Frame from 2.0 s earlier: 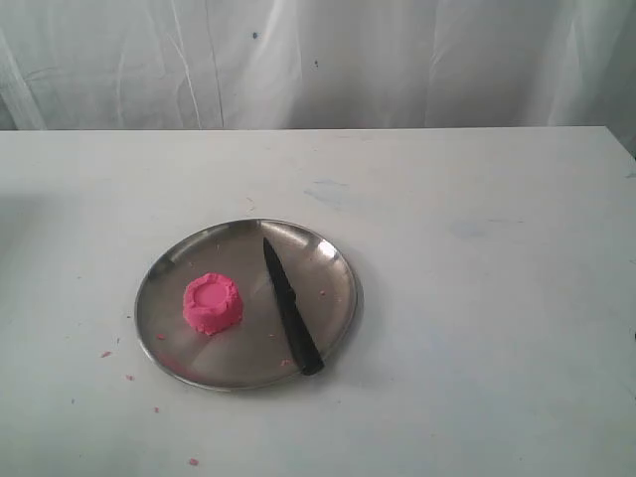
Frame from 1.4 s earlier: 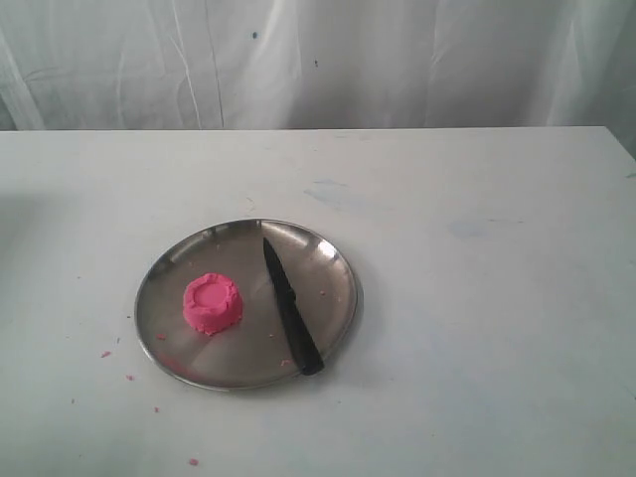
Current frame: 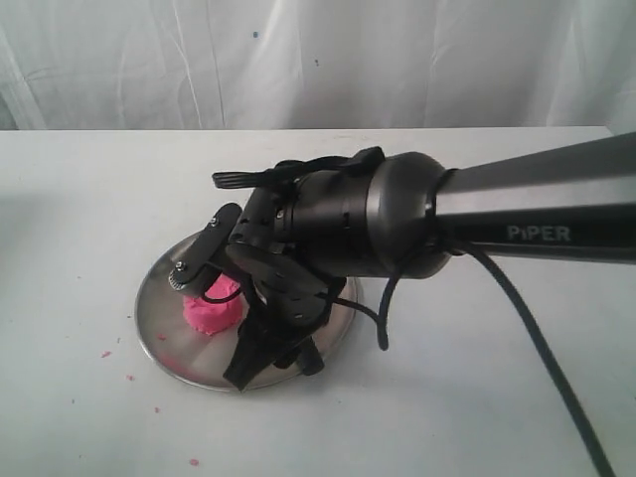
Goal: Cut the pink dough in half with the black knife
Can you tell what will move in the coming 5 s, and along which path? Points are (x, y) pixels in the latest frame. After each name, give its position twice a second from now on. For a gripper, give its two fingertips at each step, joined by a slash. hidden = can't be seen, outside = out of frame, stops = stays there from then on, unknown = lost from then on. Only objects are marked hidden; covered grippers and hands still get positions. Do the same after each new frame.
black knife: (291, 309) (291, 309) (291, 309) (291, 290) (300, 259) (288, 255) (258, 252) (226, 196) (240, 203) (250, 237) (252, 267)
robot's right gripper: (278, 348)/(310, 303) (272, 358)/(302, 313) (282, 364)/(307, 324) (296, 348)/(310, 328) (313, 319)/(329, 302) (317, 283)/(336, 270) (272, 283)/(293, 272) (243, 212)/(255, 223) (255, 242)/(267, 254) (268, 275)/(281, 283) (264, 297)/(275, 308)

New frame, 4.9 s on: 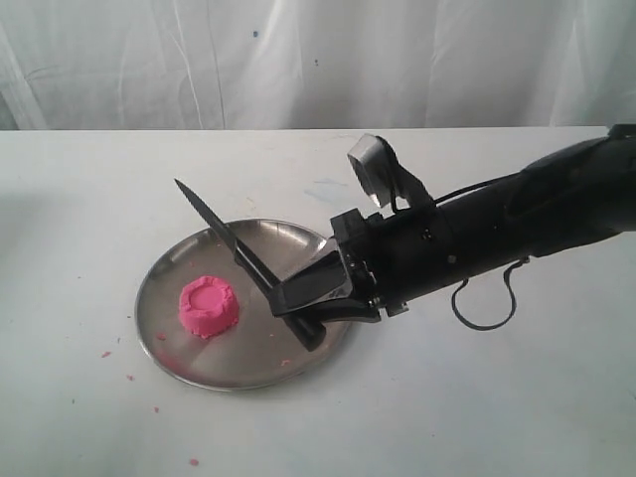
black knife: (252, 267) (250, 267) (250, 267) (249, 279) (231, 313) (240, 337) (252, 305) (275, 288) (264, 287) (265, 283) (268, 279)
robot's left gripper: outside outside outside outside (45, 263)/(49, 261) (142, 243)/(146, 242) (123, 200)/(139, 196) (113, 229)/(170, 197) (130, 246)/(169, 201) (147, 252)/(172, 218) (148, 244)/(171, 205)
robot's right gripper: (268, 301)/(279, 311) (263, 297)/(273, 308) (262, 296)/(273, 308) (265, 307)/(276, 318) (243, 347)/(257, 356) (248, 368)/(262, 376) (256, 335)/(271, 335) (323, 345)/(338, 322) (303, 332)/(319, 306) (308, 322)/(323, 296) (309, 321)/(324, 295)

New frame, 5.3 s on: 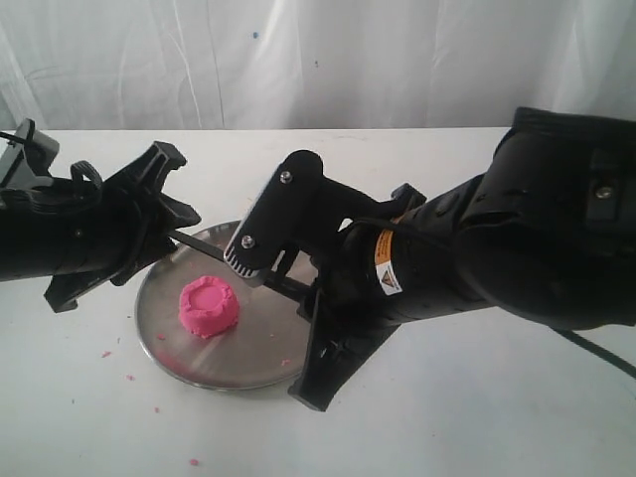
black knife: (266, 278) (276, 267) (323, 293) (328, 308) (328, 275) (323, 221) (303, 229) (303, 227) (303, 222) (306, 215) (310, 214)
robot's left gripper: (172, 243)/(196, 205) (172, 237)/(196, 199) (175, 249)/(198, 211) (178, 255)/(201, 217) (198, 226)/(222, 186) (197, 229)/(223, 189) (199, 252)/(221, 211) (202, 234)/(209, 217) (210, 208)/(218, 192) (212, 208)/(219, 192) (219, 187)/(227, 173)
robot's right gripper: (307, 316)/(322, 290) (320, 307)/(333, 282) (314, 300)/(327, 278) (311, 296)/(322, 276) (300, 272)/(311, 251) (280, 216)/(290, 195) (242, 234)/(252, 209) (239, 235)/(248, 210) (243, 229)/(251, 203) (254, 231)/(260, 205) (248, 229)/(254, 197)

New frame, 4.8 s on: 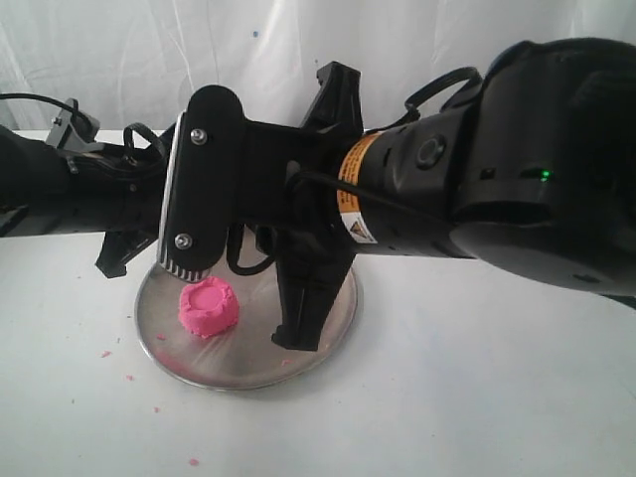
black knife: (310, 214) (310, 214) (303, 224) (299, 235) (295, 243) (291, 251) (285, 258) (269, 265) (271, 262) stops
robot's left gripper: (217, 199)/(224, 185) (220, 186)/(226, 174) (220, 184)/(225, 174) (222, 184)/(227, 175) (225, 192)/(230, 182) (228, 182)/(231, 178) (229, 184)/(232, 180) (226, 175)/(229, 171) stops
robot's right gripper: (254, 234)/(259, 205) (243, 240)/(251, 204) (234, 258)/(247, 217) (245, 271)/(265, 230) (253, 282)/(278, 244) (292, 327)/(292, 327) (291, 310)/(306, 288) (258, 313)/(287, 280) (250, 294)/(277, 261) (238, 307)/(275, 252) (270, 301)/(303, 251)

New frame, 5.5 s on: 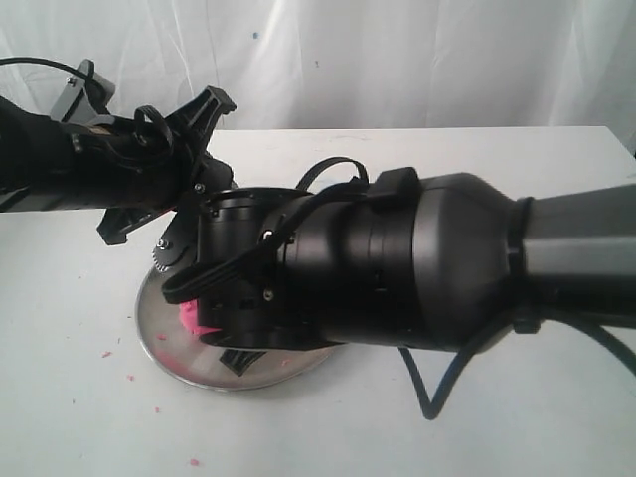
black knife: (273, 262) (276, 258) (298, 263) (319, 274) (296, 273) (261, 310) (254, 310) (247, 310) (240, 307) (246, 312) (247, 311)
robot's left gripper: (225, 174)/(228, 170) (220, 171)/(232, 158) (184, 143)/(231, 105) (99, 130)/(155, 106) (97, 201)/(155, 199) (147, 204)/(152, 203) (165, 232)/(169, 231) (149, 235)/(152, 234) (170, 229)/(172, 228) (181, 237)/(183, 236) (191, 259)/(194, 258)
robot's right gripper: (302, 287)/(317, 266) (306, 279)/(321, 259) (313, 297)/(326, 280) (335, 302)/(348, 287) (312, 302)/(326, 290) (281, 339)/(293, 327) (271, 346)/(282, 334) (268, 343)/(280, 331) (264, 337)/(276, 325) (271, 341)/(282, 328) (271, 340)/(282, 328)

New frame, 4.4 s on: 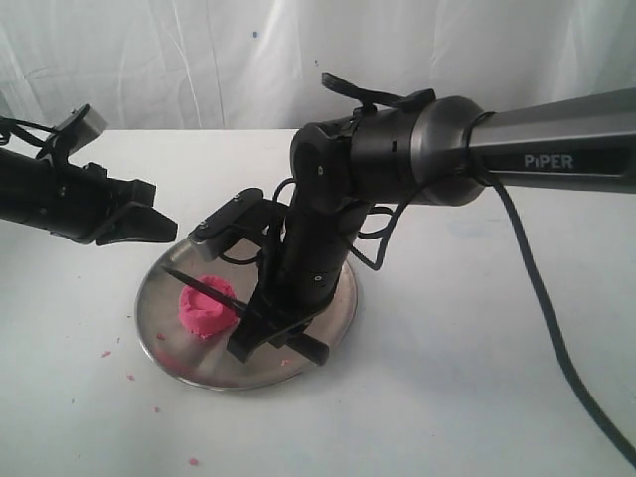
black knife: (245, 312) (247, 311) (247, 311) (246, 310) (247, 314) (248, 317) (252, 323) (258, 332) (270, 330) (279, 328) (282, 340)
pink dough: (209, 306) (209, 306) (209, 306) (209, 306) (209, 306) (210, 306) (211, 305) (212, 307) (223, 304) (230, 299) (225, 307)
robot's left gripper: (175, 236)/(177, 234) (192, 254)/(194, 253) (190, 265)/(192, 264) (184, 271)/(186, 270) (182, 272)/(184, 271) (187, 280)/(190, 279) (187, 286)/(189, 285) (186, 288)/(189, 287) (191, 271)/(194, 270) stops
robot's right gripper: (270, 341)/(281, 329) (272, 340)/(282, 328) (271, 340)/(282, 328) (271, 339)/(282, 327) (272, 348)/(283, 336) (271, 347)/(282, 335) (277, 362)/(287, 350) (279, 367)/(289, 355) (293, 359)/(304, 348) (297, 360)/(308, 349) (300, 376)/(311, 364)

